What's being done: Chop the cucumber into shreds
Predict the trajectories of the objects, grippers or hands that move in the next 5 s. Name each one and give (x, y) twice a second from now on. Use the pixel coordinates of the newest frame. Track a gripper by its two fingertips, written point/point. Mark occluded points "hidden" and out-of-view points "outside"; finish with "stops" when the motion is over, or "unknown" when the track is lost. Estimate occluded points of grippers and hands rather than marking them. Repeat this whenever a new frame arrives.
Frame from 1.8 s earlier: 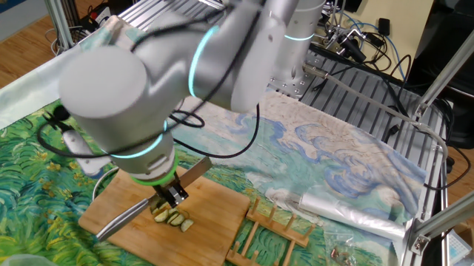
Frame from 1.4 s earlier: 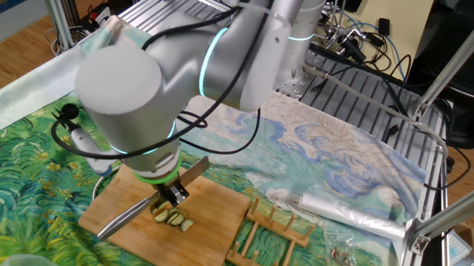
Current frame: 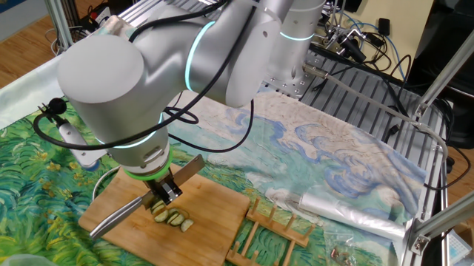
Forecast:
steel kitchen knife: (148, 197) (149, 197) (149, 198) (151, 200) (150, 202) (152, 196) (165, 190) (181, 188) (189, 188) (189, 191) (202, 193)
gripper: (167, 192)/(167, 192) (167, 192)/(167, 192) (167, 197)/(167, 197) (168, 198)/(168, 197) (170, 195)/(169, 195) (171, 190)/(170, 190) (187, 181)/(186, 181) (203, 180)/(203, 180) (205, 183)/(204, 183) (206, 180)/(206, 180) (206, 184)/(205, 184)

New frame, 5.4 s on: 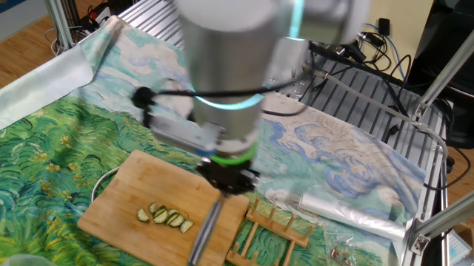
steel kitchen knife: (220, 203) (245, 217) (252, 224) (254, 230) (254, 233) (254, 234) (253, 235) (253, 236) (253, 236) (254, 236) (258, 238)
gripper: (234, 197)/(233, 196) (255, 212)/(254, 212) (259, 221)/(259, 221) (258, 230)/(257, 230) (256, 235)/(255, 235) (255, 237)/(254, 237) (255, 237)/(254, 237) (255, 237)/(254, 237) (258, 239)/(252, 236) stops

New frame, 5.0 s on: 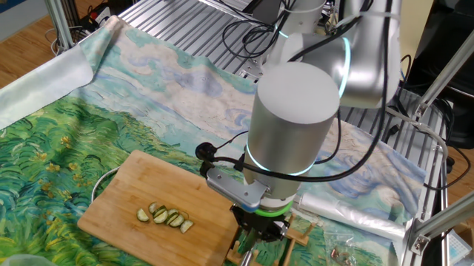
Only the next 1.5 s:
gripper: (260, 237)/(253, 233) (256, 233)/(248, 228) (244, 224)/(236, 219) (215, 220)/(207, 216)

